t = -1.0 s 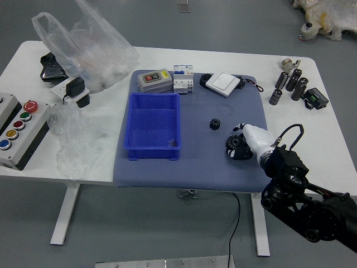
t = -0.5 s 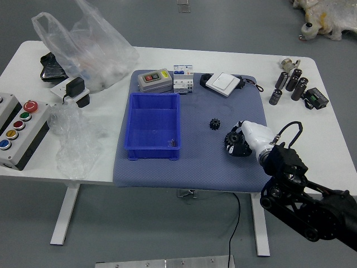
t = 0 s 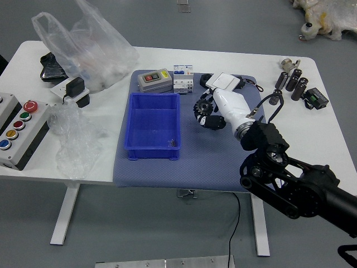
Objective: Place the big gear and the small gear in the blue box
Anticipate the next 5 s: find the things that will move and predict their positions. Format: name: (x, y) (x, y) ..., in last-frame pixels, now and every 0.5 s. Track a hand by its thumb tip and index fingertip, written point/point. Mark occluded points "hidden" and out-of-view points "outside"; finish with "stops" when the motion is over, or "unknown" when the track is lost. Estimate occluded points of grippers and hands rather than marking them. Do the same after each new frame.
big black gear: (203, 108) (146, 113) (150, 122) (140, 141) stops
small black gear: hidden hidden hidden hidden (215, 124) (215, 124) (215, 124) (211, 116) (194, 106) (157, 129) (154, 142)
white and black robot hand: (198, 117)/(202, 97) (144, 124)/(141, 102) (155, 133)/(148, 111) (158, 123)/(150, 96) (201, 106)/(203, 78) (209, 126)/(210, 101) (210, 132)/(210, 115) (208, 122)/(208, 111) (192, 112)/(190, 100) (157, 133)/(152, 121) (157, 126)/(153, 112)
human hand on the left: outside outside (34, 32)/(32, 37) (154, 21)/(150, 25) (133, 22)/(131, 25) (148, 5)/(146, 4) outside outside outside outside outside
human hand on the right: outside outside outside outside outside (246, 25)/(249, 27) (148, 26)/(152, 30) (119, 27)/(123, 31) outside outside outside

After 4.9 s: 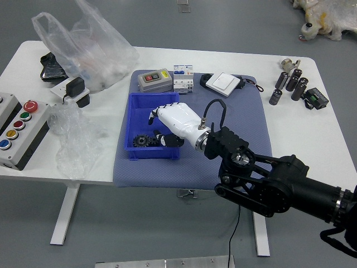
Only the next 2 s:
white and black robot hand: (155, 132)/(150, 123) (166, 102)/(165, 70) (268, 54)/(273, 44) outside outside

